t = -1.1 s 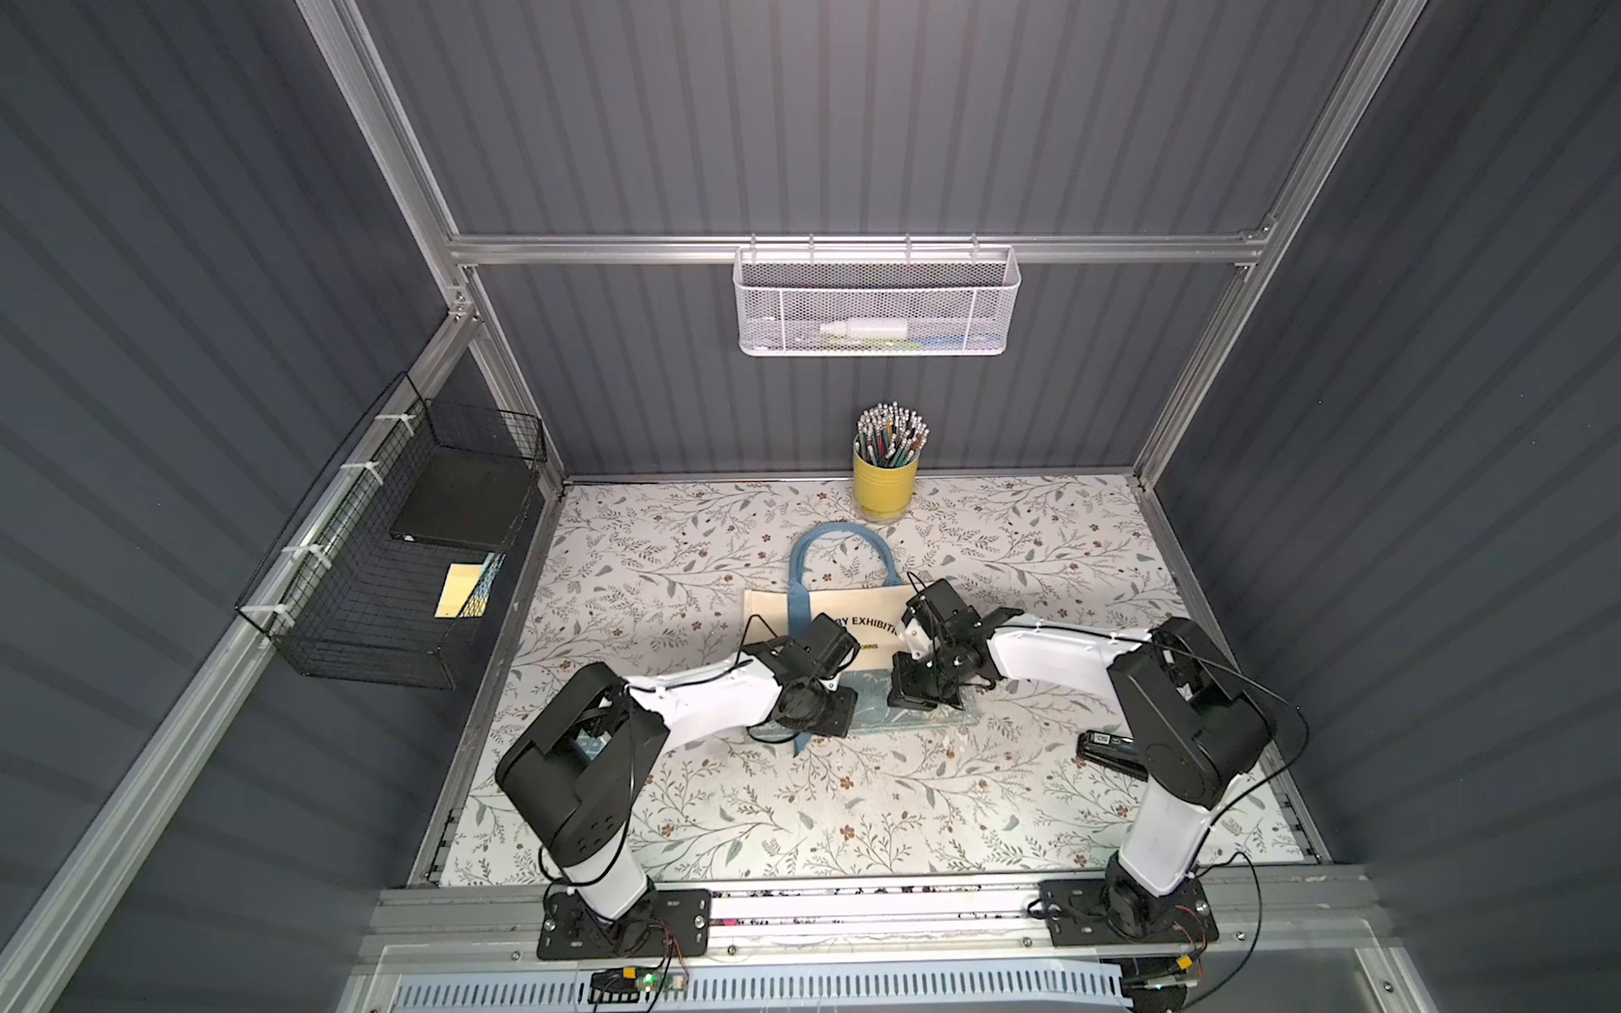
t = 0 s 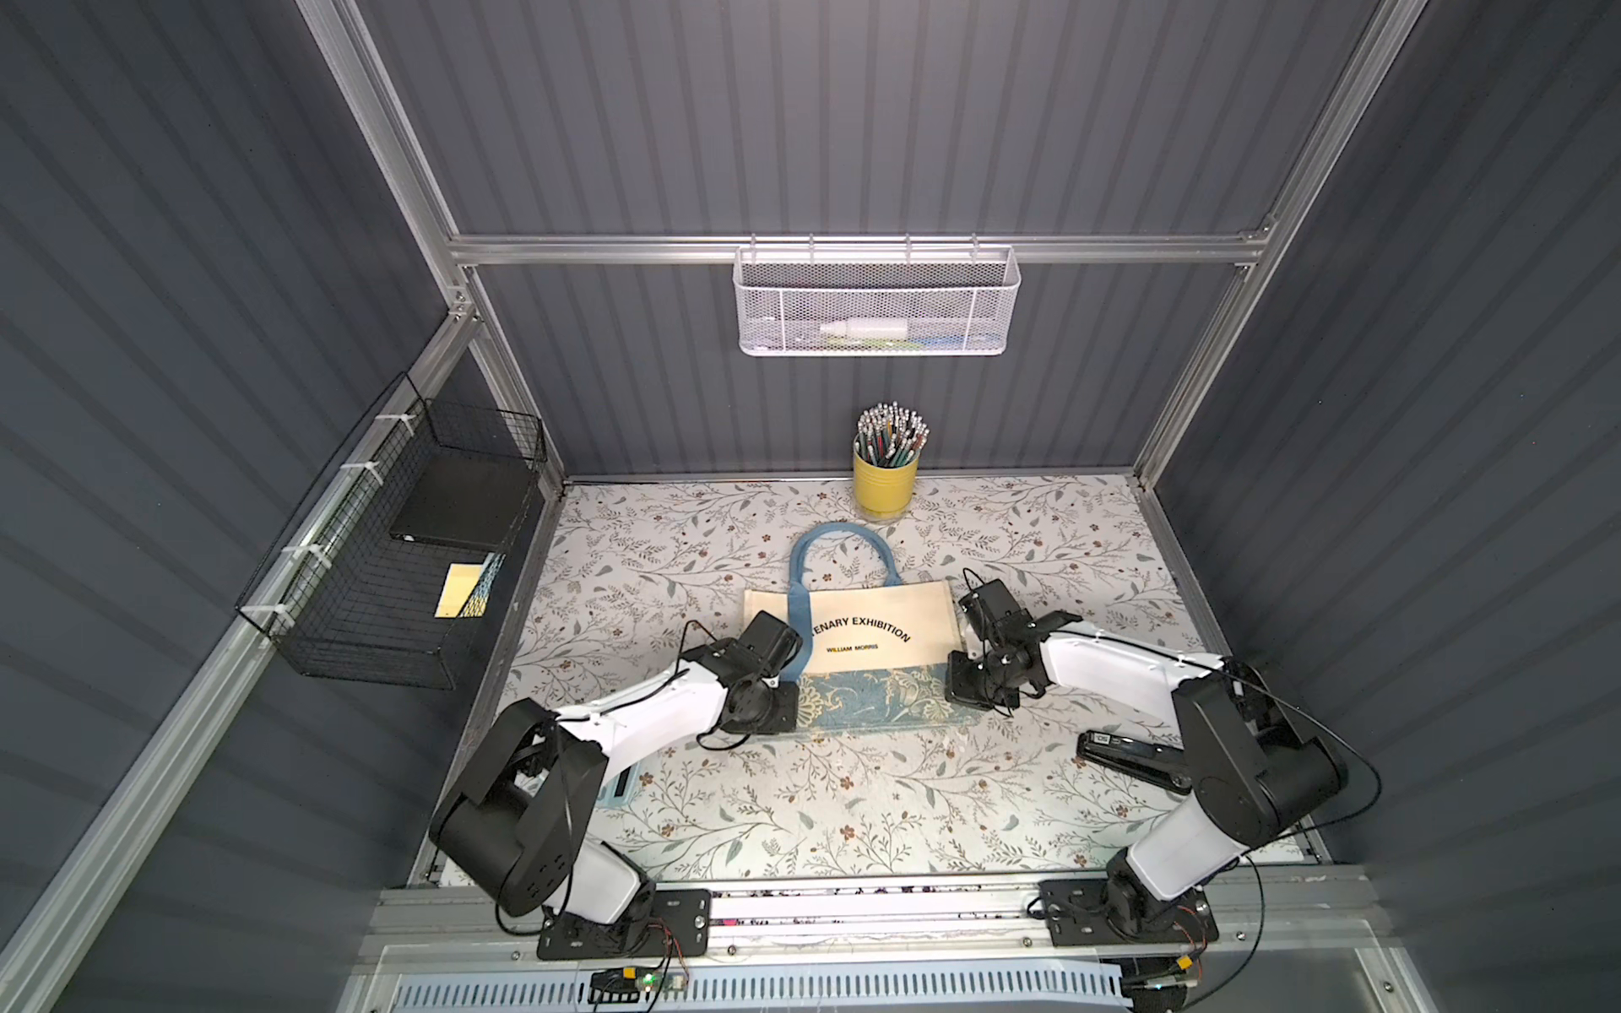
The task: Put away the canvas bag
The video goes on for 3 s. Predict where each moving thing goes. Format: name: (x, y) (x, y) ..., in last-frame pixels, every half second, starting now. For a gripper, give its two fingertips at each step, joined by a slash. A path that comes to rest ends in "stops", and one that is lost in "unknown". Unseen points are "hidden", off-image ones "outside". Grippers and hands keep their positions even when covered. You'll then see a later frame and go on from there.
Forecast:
robot's left gripper: (777, 717)/(778, 717) (787, 583)/(839, 589) (636, 581)/(697, 566) (612, 632)/(675, 628) (652, 631)/(707, 635) stops
robot's right gripper: (954, 698)/(955, 699) (985, 524)/(1004, 530) (1114, 552)/(1186, 580) (1077, 599)/(1142, 620) (1084, 601)/(1147, 620) (1062, 597)/(1123, 608) (1059, 600)/(1120, 610)

